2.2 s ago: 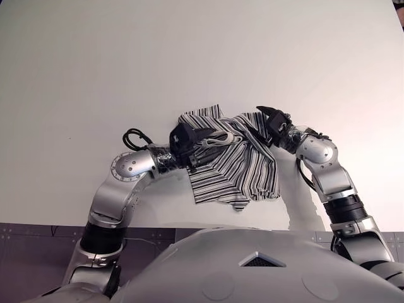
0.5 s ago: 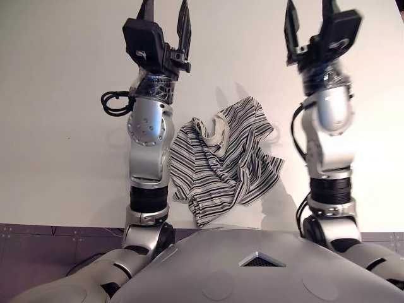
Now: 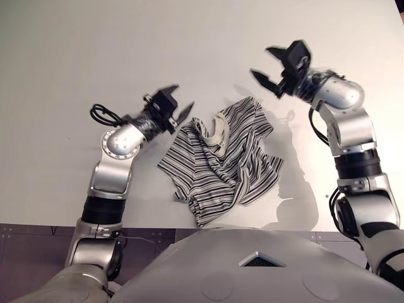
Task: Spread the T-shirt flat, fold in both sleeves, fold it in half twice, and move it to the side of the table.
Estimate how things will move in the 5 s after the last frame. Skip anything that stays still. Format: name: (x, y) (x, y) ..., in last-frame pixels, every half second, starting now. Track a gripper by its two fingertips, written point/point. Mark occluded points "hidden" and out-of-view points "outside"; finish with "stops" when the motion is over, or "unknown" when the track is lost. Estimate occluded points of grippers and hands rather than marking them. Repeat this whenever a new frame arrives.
black-and-white striped T-shirt: (224, 161) (229, 178) (230, 182) (230, 182) (230, 182) (230, 182) (230, 182) (236, 140) (242, 89) (243, 80) (241, 101)
left gripper: (179, 85)/(194, 101) (196, 124)/(204, 143) (194, 105)/(204, 125) (189, 126)/(194, 146) (187, 128)/(194, 146) (193, 119)/(203, 134) (196, 136)/(202, 144) (180, 88)/(185, 93) (160, 25)/(164, 27) (158, 14)/(162, 15) (170, 37)/(173, 39)
right gripper: (265, 49)/(250, 70) (266, 122)/(266, 142) (282, 118)/(275, 135) (276, 129)/(274, 140) (278, 133)/(277, 138) (278, 133)/(276, 137) (276, 133)/(275, 137) (303, 84)/(302, 87) (338, 24)/(336, 25) (337, 9)/(334, 10) (312, 24)/(309, 26)

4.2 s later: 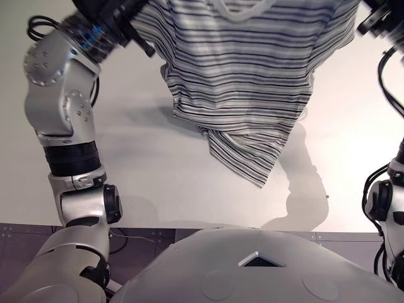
black-and-white striped T-shirt: (245, 68) (242, 89) (240, 109) (239, 122) (239, 125) (239, 126) (241, 128) (243, 130) (244, 130) (246, 134) (246, 134)
left gripper: (151, 0)/(156, 0) (163, 23)/(167, 25) (175, 47)/(177, 49) (180, 59)/(182, 62) (186, 83)/(189, 89) (196, 124)/(199, 132) (187, 124)/(191, 132) (177, 124)/(182, 132) (153, 109)/(159, 113) (146, 104)/(152, 105) (160, 94)/(162, 96)
right gripper: (352, 0)/(349, 0) (327, 15)/(324, 16) (302, 30)/(300, 32) (285, 37)/(284, 46) (292, 54)/(289, 69) (306, 88)/(300, 96) (308, 100)/(302, 110) (309, 113)/(303, 124) (299, 184)/(298, 193) (315, 129)/(312, 139) (318, 100)/(312, 109)

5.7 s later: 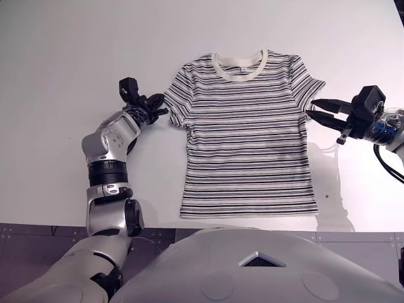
left gripper: (162, 94)/(165, 96) (182, 76)/(186, 78) (207, 54)/(212, 56) (211, 59)/(217, 63) (218, 94)/(224, 100) (218, 93)/(224, 99) (218, 92)/(224, 98) (218, 91)/(224, 97) stops
right gripper: (311, 102)/(305, 111) (306, 102)/(300, 112) (312, 99)/(305, 107) (331, 87)/(325, 91) (326, 79)/(322, 82) (318, 76)/(314, 79) (311, 73)/(307, 76) (317, 73)/(313, 76) (334, 75)/(330, 79) (314, 74)/(310, 77) (293, 73)/(290, 76)

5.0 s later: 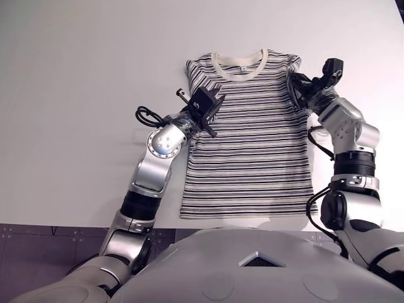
black-and-white striped T-shirt: (247, 137) (245, 138) (244, 140) (244, 140) (244, 140) (244, 140) (244, 140) (244, 140) (244, 140) (243, 145) (241, 143)
left gripper: (220, 88)/(225, 95) (222, 89)/(228, 95) (222, 89)/(228, 95) (220, 89)/(225, 95) (218, 95)/(222, 102) (193, 153)/(197, 163) (175, 213)/(175, 201) (184, 214)/(186, 203) (189, 214)/(193, 205) (187, 216)/(191, 210) (183, 196)/(186, 193)
right gripper: (293, 73)/(290, 76) (273, 74)/(270, 77) (261, 75)/(258, 78) (319, 56)/(313, 59) (278, 106)/(272, 111) (297, 161)/(293, 168) (323, 221)/(325, 207) (314, 216)/(316, 202) (308, 213)/(308, 200) (309, 218)/(304, 209) (310, 200)/(305, 192)

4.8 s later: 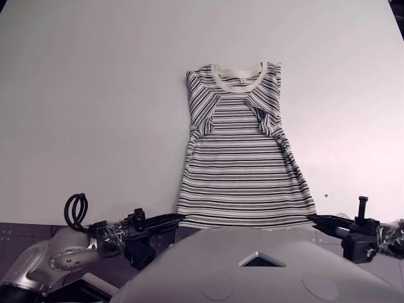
black-and-white striped T-shirt: (242, 153) (241, 129) (240, 105) (240, 88) (241, 96) (246, 105) (245, 138) (244, 145) stops
left gripper: (184, 219)/(186, 216) (183, 161)/(185, 158) (181, 102)/(184, 100) (182, 57)/(184, 54) (205, 100)/(206, 93) (216, 125)/(215, 116) (185, 119)/(185, 110) (180, 172)/(180, 160) (182, 179)/(186, 177) (184, 173)/(192, 181) (197, 177)/(205, 183)
right gripper: (312, 225)/(306, 217) (308, 162)/(303, 156) (304, 100)/(301, 96) (301, 47)/(299, 45) (282, 65)/(280, 69) (269, 101)/(268, 110) (257, 132)/(256, 142) (310, 167)/(304, 182) (313, 177)/(305, 186) (302, 180)/(294, 185) (292, 179)/(282, 184)

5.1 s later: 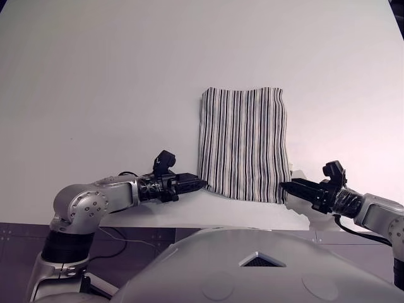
black-and-white striped T-shirt: (244, 145) (244, 145) (244, 145) (244, 146) (244, 146) (244, 145) (247, 168) (246, 151) (244, 144) (244, 137) (244, 137)
left gripper: (199, 177)/(208, 183) (203, 179)/(210, 183) (202, 179)/(208, 181) (202, 181)/(208, 184) (203, 181)/(208, 184) (203, 179)/(208, 182) (198, 194)/(205, 198) (201, 147)/(206, 150) (205, 123)/(210, 125) (203, 102)/(208, 106) (226, 123)/(229, 134)
right gripper: (290, 179)/(279, 184) (288, 188)/(280, 192) (289, 187)/(282, 191) (290, 185)/(284, 189) (288, 184)/(282, 187) (289, 181)/(283, 184) (307, 200)/(300, 204) (301, 151)/(295, 153) (293, 122)/(287, 124) (286, 115)/(279, 119) (263, 126)/(257, 141)

